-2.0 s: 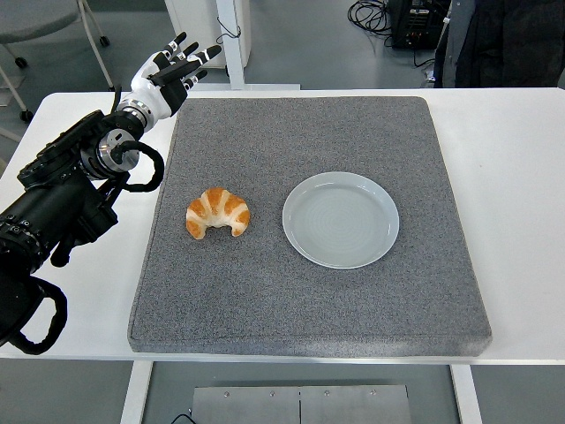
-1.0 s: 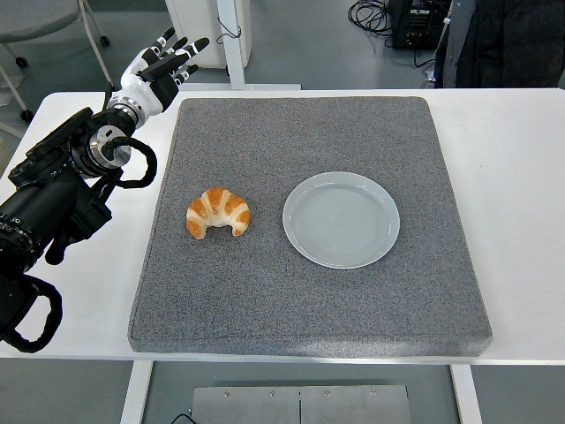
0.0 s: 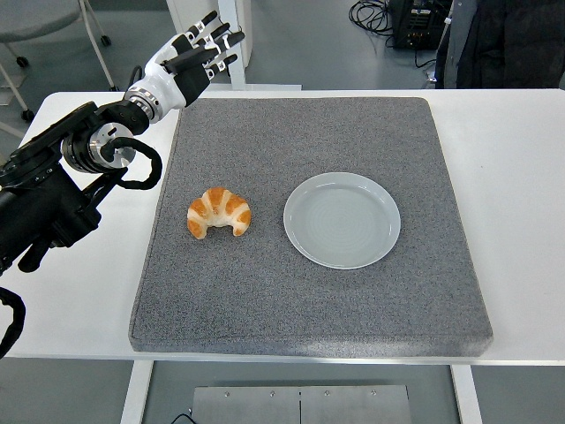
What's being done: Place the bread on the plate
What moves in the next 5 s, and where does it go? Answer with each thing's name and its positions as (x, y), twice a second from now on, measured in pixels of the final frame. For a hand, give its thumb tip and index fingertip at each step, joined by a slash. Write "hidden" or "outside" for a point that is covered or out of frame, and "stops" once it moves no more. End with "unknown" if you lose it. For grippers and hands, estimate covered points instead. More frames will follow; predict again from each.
croissant: (218, 213) (218, 213) (218, 213) (218, 213) (218, 213) (218, 213) (218, 213) (218, 213) (219, 212) (216, 205) (210, 196)
white and black robot hand: (243, 35)/(215, 13) (238, 62)/(217, 22) (222, 92)/(214, 39) (210, 139)/(212, 64) (201, 190)/(217, 112) (211, 215)/(236, 140) (223, 230)/(257, 156) (217, 230)/(249, 158) (228, 231)/(258, 159) (231, 223)/(254, 183) (224, 212)/(242, 186)

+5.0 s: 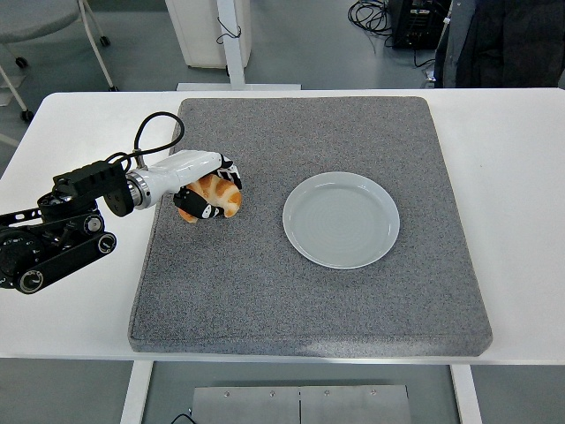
croissant: (209, 196) (213, 112) (247, 98) (305, 118) (354, 163) (351, 206) (336, 217) (333, 212) stops
white and black robot hand: (223, 212)/(241, 186) (229, 130)/(248, 102) (262, 118)/(285, 91) (318, 137)/(345, 114) (364, 179)/(393, 161) (358, 219)/(386, 205) (343, 231)/(369, 218) (342, 229)/(387, 193) (352, 216)/(414, 161) (356, 169)/(414, 91) (336, 104)/(355, 22)

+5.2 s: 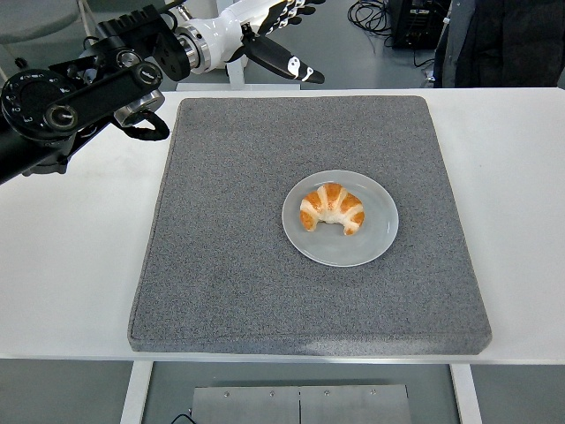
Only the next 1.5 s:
white and black robot hand: (323, 79)/(324, 0) (286, 57)/(250, 0) (231, 59)/(195, 27) (242, 73)/(213, 56)

